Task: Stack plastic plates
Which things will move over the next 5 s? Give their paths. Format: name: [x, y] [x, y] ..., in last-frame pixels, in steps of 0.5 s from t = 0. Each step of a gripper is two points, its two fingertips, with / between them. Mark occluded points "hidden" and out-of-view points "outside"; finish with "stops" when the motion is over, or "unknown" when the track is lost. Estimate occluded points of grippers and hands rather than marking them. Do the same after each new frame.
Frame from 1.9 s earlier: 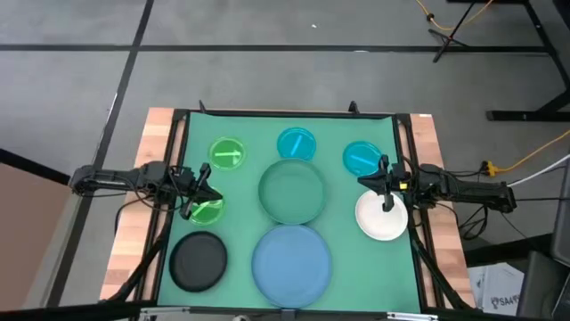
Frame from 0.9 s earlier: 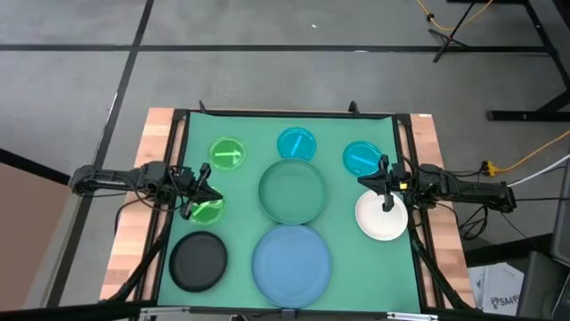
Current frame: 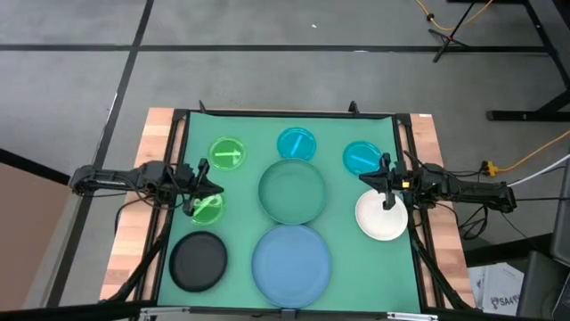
large blue plate: [291, 266] [291, 266] [291, 266] [291, 266] [291, 266] [291, 266] [291, 266] [292, 266] [292, 266] [291, 265] [288, 251]
robot's left gripper: [224, 189]/[224, 190] [219, 169]/[218, 170] [226, 174]/[226, 174] stops
robot's right gripper: [359, 178]/[359, 177] [353, 176]/[353, 175] [335, 187]/[335, 186] [320, 217]/[321, 215] [319, 237]/[321, 233] [313, 243]/[317, 235] [313, 238]/[315, 234] [314, 236]/[314, 235] [314, 237]/[314, 237] [313, 235]/[313, 235] [310, 220]/[310, 220]

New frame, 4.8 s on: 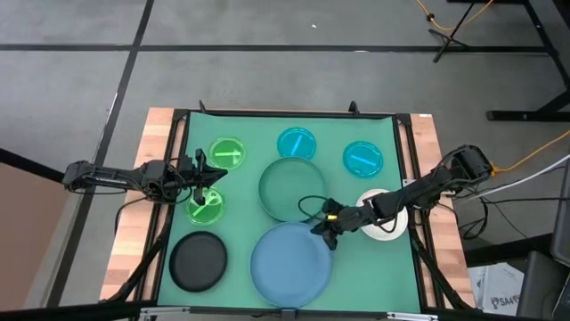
large blue plate: [290, 265] [285, 231] [288, 199] [291, 185] [294, 186] [295, 190] [296, 192] [296, 197] [302, 217] [325, 257] [339, 276]
large green plate: [292, 190] [292, 190] hidden [292, 190] [293, 192] [294, 195] hidden hidden [293, 207] stops
robot's right gripper: [311, 230]/[311, 230] [309, 199]/[309, 199] [315, 168]/[315, 168] [317, 165]/[317, 165] [320, 164]/[320, 164] [320, 169]/[322, 168] [320, 170]/[322, 168] [320, 166]/[320, 166] [316, 175]/[316, 175] [334, 226]/[334, 226] [347, 240]/[347, 240]

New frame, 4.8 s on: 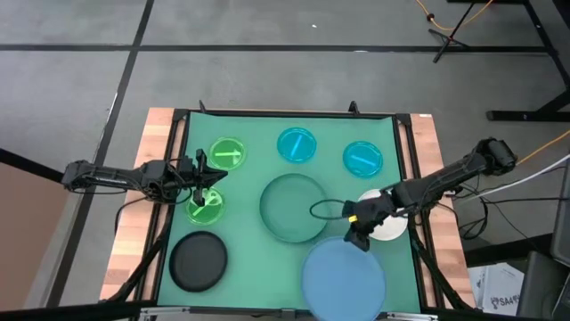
large blue plate: [343, 282] [332, 268] [326, 260] [320, 252] [318, 249] [318, 249] [318, 249] [319, 250] [322, 254] [325, 258] [325, 258]
large green plate: [293, 207] [290, 202] [286, 195] [281, 188] [280, 185] [280, 185] [279, 186] [279, 189] [278, 193] [289, 210] [316, 245]
robot's right gripper: [346, 240]/[346, 240] [339, 228]/[339, 228] [332, 215]/[332, 214] [327, 207]/[332, 201] [316, 181]/[321, 176] [306, 175]/[311, 171] [303, 172]/[309, 167] [303, 174]/[309, 170] [303, 175]/[304, 175] [299, 174]/[299, 174] [319, 211]/[319, 211]

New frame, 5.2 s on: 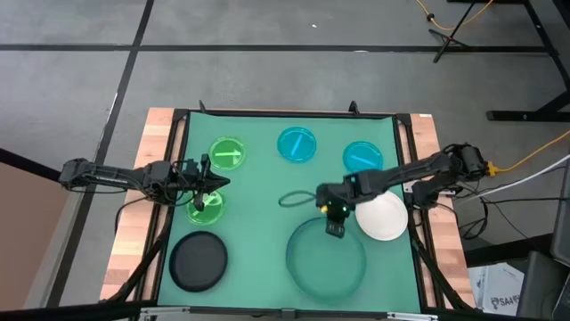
large blue plate: [325, 258] [325, 258] [325, 258] [325, 258] [324, 257] [310, 249] [287, 233] [282, 230] stops
large green plate: [327, 259] [324, 257] [325, 259] [325, 261] [324, 261] [311, 252] [289, 236] [284, 233] stops
robot's right gripper: [329, 223]/[329, 223] [326, 220]/[326, 220] [335, 230]/[337, 224] [368, 265]/[371, 258] [367, 283]/[370, 276] [343, 271]/[347, 264] [324, 238]/[328, 232] [341, 219]/[344, 212] [356, 222]/[360, 216] [357, 225]/[363, 221] [359, 226]/[365, 222]

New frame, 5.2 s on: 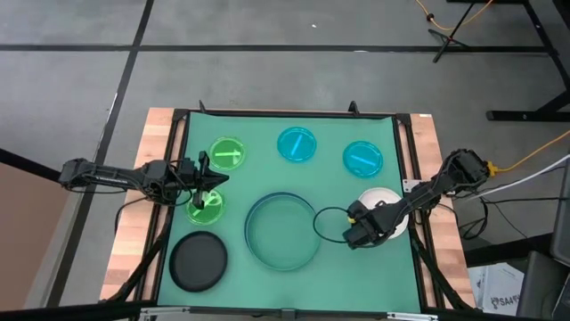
white plate: [382, 213] [373, 204] [348, 198] [322, 206] [297, 217] [282, 226] stops
robot's left gripper: [229, 177]/[229, 178] [229, 178]/[229, 178] [229, 178]/[229, 178] [229, 178]/[229, 179] [229, 179]/[229, 179] [229, 180]/[229, 181] [229, 176]/[229, 179] [233, 182]/[231, 189] [236, 209]/[235, 216] [203, 227]/[205, 234] [183, 231]/[187, 237]
robot's right gripper: [360, 225]/[364, 221] [360, 221]/[360, 221] [343, 219]/[343, 219] [312, 234]/[312, 234] [294, 251]/[294, 251] [294, 249]/[294, 248] [302, 248]/[300, 239] [317, 246]/[316, 236] [324, 237]/[325, 227] stops

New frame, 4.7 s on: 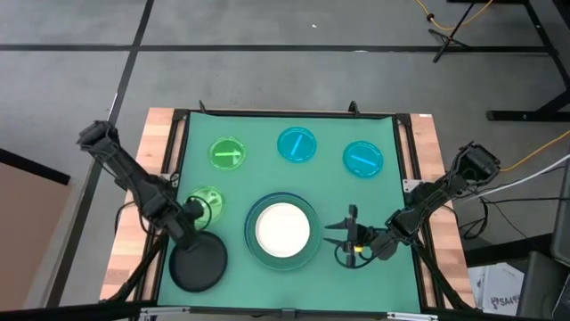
black plate: [198, 261] [198, 261] [197, 261] [202, 262] [216, 265] [234, 263] [271, 243] [272, 240] [274, 237] stops
robot's left gripper: [188, 230]/[192, 236] [184, 232]/[188, 239] [185, 234]/[188, 240] [189, 241]/[189, 242] [196, 244]/[197, 244] [221, 238]/[221, 238] [254, 221]/[254, 222] [263, 207]/[264, 208] [260, 214]/[261, 215] [257, 210]/[259, 214] [231, 216]/[232, 222]

